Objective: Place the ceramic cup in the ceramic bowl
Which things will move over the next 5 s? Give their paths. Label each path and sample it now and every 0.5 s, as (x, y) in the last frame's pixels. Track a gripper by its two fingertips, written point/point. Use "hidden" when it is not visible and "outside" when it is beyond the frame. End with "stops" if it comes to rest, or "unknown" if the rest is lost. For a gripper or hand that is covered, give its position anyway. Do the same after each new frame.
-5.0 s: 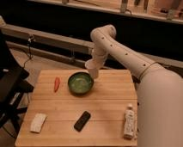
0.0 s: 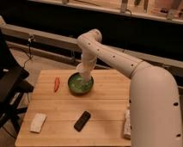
robot's right gripper: (90, 73)/(88, 72) (89, 73)/(87, 72) (89, 74)/(87, 72) (88, 74)/(87, 73) (88, 74)/(86, 73) (88, 74)/(86, 73) (88, 74)/(86, 73) (87, 74)/(86, 73) (87, 74)/(85, 73) (89, 75)/(83, 72) (88, 75)/(83, 72)

